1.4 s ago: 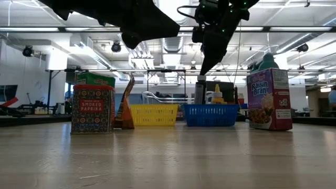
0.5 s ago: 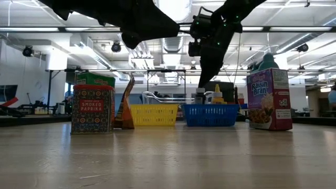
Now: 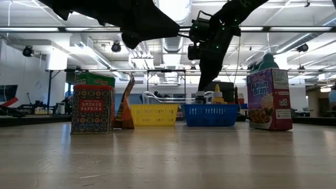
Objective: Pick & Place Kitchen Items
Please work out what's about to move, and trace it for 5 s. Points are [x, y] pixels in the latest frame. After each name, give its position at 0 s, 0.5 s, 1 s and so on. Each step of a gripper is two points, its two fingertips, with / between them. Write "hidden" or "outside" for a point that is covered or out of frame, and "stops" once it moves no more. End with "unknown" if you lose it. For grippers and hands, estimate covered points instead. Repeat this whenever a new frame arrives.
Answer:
robot's left gripper: [176, 33]/[178, 29] [176, 33]/[178, 29] [176, 33]/[178, 28] [175, 34]/[178, 28] outside outside outside outside [125, 11]/[127, 11] stops
robot's right gripper: [199, 90]/[199, 91] [198, 90]/[198, 90] [200, 54]/[201, 57] [223, 21]/[222, 25] [237, 4]/[237, 7] [278, 18]/[277, 25] [255, 30]/[264, 38] [249, 52]/[263, 56] [243, 64]/[259, 67] [255, 79]/[271, 80] [258, 101]/[274, 101]

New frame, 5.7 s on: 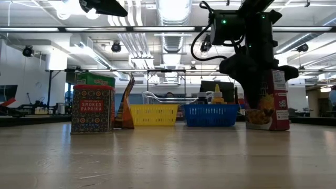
purple Raisin Bran cereal box: [266, 99] [265, 99] [246, 79] [227, 59] [207, 40] [200, 45] [195, 62] [194, 73] [193, 86] [194, 94] [195, 100]
robot's right gripper: [253, 109]/[269, 110] [254, 109]/[266, 110] [256, 109]/[265, 109] [238, 90]/[245, 93] [198, 43]/[203, 50] [191, 46]/[196, 51] [188, 62]/[194, 66] [181, 74]/[186, 76] [190, 89]/[192, 89] [193, 100]/[193, 99] [195, 103]/[194, 102]

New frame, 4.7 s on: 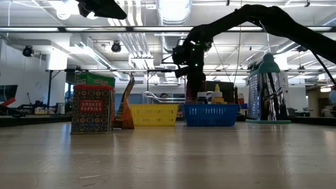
purple Raisin Bran cereal box: [195, 98] [194, 102] [194, 106] [193, 106] stops
robot's left gripper: [124, 17]/[126, 15] [124, 17]/[126, 16] [124, 17]/[126, 16] [124, 17]/[126, 16] [123, 18]/[126, 16] [123, 20]/[125, 19] [110, 40]/[113, 40] [106, 53]/[108, 53] [108, 62]/[110, 63] [110, 61]/[112, 61] [110, 61]/[112, 61]
robot's right gripper: [194, 100]/[194, 99] [195, 106]/[194, 105] [195, 107]/[194, 106] [195, 105]/[194, 104] [195, 97]/[193, 96] [193, 77]/[193, 76] [196, 38]/[196, 39] [231, 18]/[231, 18] [257, 13]/[257, 13] outside outside

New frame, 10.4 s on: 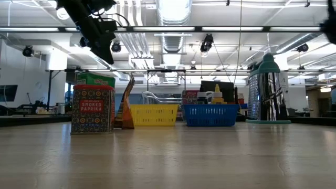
blue Frosted Flakes cereal box: hidden [311, 73] [242, 43] [219, 46] [204, 60] [198, 79] [198, 92] [195, 98] [193, 103] [191, 106] [191, 106]
robot's right gripper: outside [309, 71]/[316, 78] [233, 42]/[237, 48] [206, 41]/[209, 44] [200, 61]/[200, 61] [195, 80]/[195, 80] [196, 93]/[195, 93] [194, 103]/[193, 103] [193, 105]/[193, 104] [191, 98]/[191, 97] [189, 71]/[191, 71]

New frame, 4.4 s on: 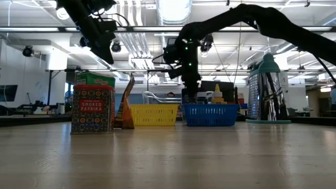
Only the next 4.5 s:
robot's left gripper: [110, 61]/[112, 61] [110, 61]/[112, 61] [110, 61]/[112, 61] [110, 61]/[112, 61] [110, 61]/[112, 61] [110, 61]/[112, 61] [109, 62]/[111, 62] [96, 67]/[98, 67] [90, 77]/[96, 79] [90, 79]/[101, 80]
robot's right gripper: [191, 102]/[191, 101] [188, 78]/[189, 77] [194, 30]/[195, 33] [225, 5]/[225, 6] [253, 20]/[253, 20] [269, 33]/[269, 33] [286, 21]/[286, 21] [298, 11]/[298, 11] stops

